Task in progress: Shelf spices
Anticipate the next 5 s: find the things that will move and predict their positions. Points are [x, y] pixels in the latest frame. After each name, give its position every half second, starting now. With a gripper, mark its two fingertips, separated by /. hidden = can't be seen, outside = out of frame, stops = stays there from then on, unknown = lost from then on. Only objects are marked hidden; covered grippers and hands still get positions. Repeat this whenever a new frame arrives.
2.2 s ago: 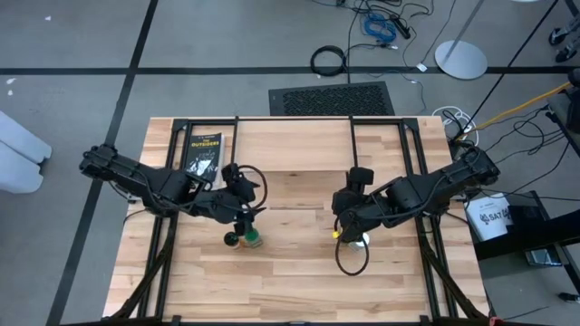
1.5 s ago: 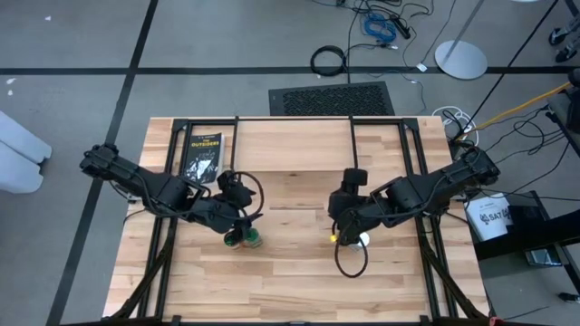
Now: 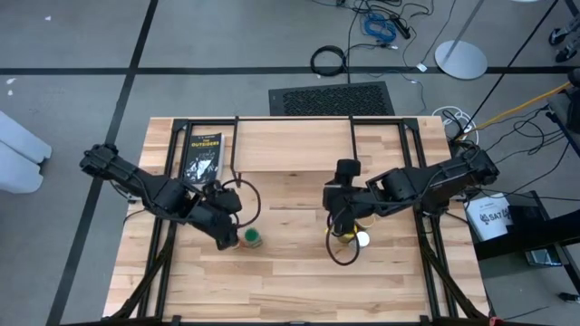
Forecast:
robot's left gripper: [237, 206]/[242, 226] [223, 224]/[231, 243] [221, 233]/[229, 252] [220, 233]/[230, 256] [221, 234]/[230, 257] [222, 226]/[231, 249] [229, 227]/[237, 250] [231, 229]/[237, 253] [232, 230]/[239, 253] [233, 228]/[239, 250] [233, 230]/[238, 248]
robot's right gripper: [325, 203]/[326, 184] [324, 190]/[325, 171] stops

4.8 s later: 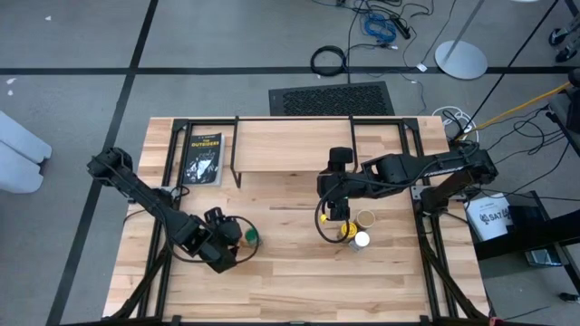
black-capped orange spice bottle: [235, 241] [235, 241] [234, 241] [234, 240] hidden hidden hidden hidden [245, 172] [247, 152] [251, 147]
robot's left gripper: [233, 230]/[238, 248] [232, 230]/[238, 247] [230, 230]/[235, 247] [231, 232]/[234, 245] [233, 234]/[236, 248] [229, 230]/[231, 245] [238, 218]/[240, 234] [241, 189]/[242, 205] [243, 163]/[243, 179] [244, 138]/[243, 154] [250, 136]/[249, 150]

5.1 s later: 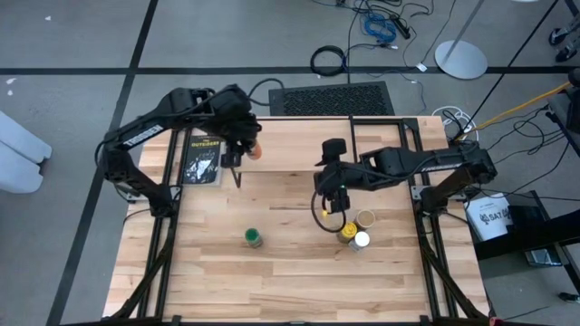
robot's left gripper: [251, 136]/[250, 150] [253, 137]/[252, 151] [254, 129]/[254, 142] [256, 132]/[256, 145] [255, 132]/[256, 145] [254, 127]/[256, 145] [255, 120]/[256, 141] [247, 117]/[249, 140] [244, 140]/[246, 166] [243, 169]/[243, 194] [246, 180]/[246, 205]
robot's right gripper: [318, 184]/[316, 166] [318, 181]/[317, 163] [318, 181]/[317, 163] [319, 181]/[318, 163] [323, 182]/[322, 164] [322, 185]/[322, 167] [323, 187]/[322, 169] [338, 211]/[333, 194] [354, 238]/[348, 216] [350, 242]/[348, 219] [348, 242]/[349, 220]

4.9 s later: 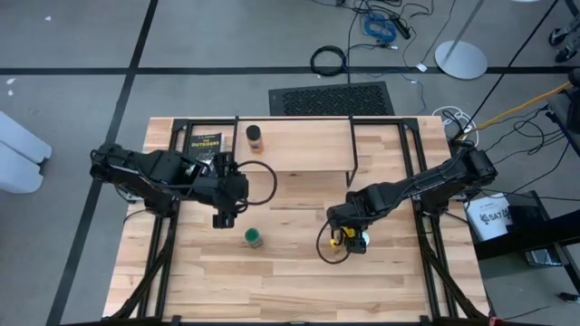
yellow-capped spice jar: [347, 233] [347, 233] [345, 232] [343, 232] [337, 205] [329, 170] [321, 136] stops
robot's right gripper: [348, 242]/[349, 220] [348, 242]/[349, 221] [346, 239]/[347, 221] [344, 237]/[345, 224] [339, 230]/[340, 215] [333, 185]/[332, 168] [327, 140]/[328, 123] [326, 141]/[325, 126] stops

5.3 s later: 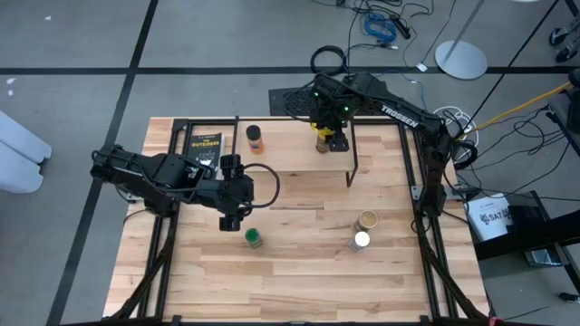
robot's left gripper: [254, 181]/[254, 206] [253, 181]/[253, 206] [253, 181]/[253, 206] [252, 184]/[251, 209] [251, 185]/[251, 208] [250, 190]/[251, 213] [259, 194]/[260, 218] stops
robot's right gripper: [326, 143]/[324, 128] [328, 143]/[326, 128] [330, 141]/[329, 127] [331, 138]/[330, 121] [331, 144]/[331, 125] [361, 191]/[363, 172] [386, 221]/[383, 202] [377, 228]/[373, 208] [372, 230]/[367, 209] [368, 231]/[363, 210] [367, 231]/[364, 213]

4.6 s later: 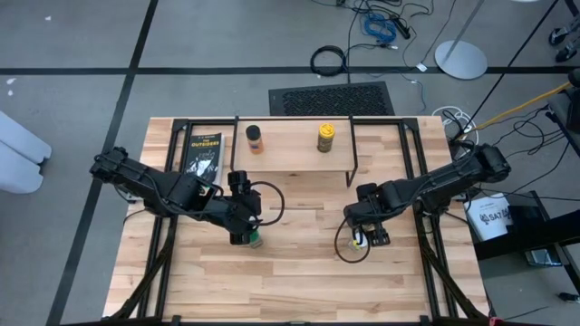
tan-lidded spice jar: [366, 221] [365, 222] [365, 218] [361, 205] [353, 170] [349, 145] [346, 138] [344, 140] stops
robot's right gripper: [368, 232]/[363, 211] [367, 231]/[364, 213] [369, 229]/[367, 213] [368, 212]/[367, 193] [356, 177]/[356, 158] [358, 151]/[357, 133] [353, 143]/[348, 126] [349, 146]/[344, 129] [351, 145]/[345, 129] [350, 142]/[343, 124] [349, 138]/[342, 120]

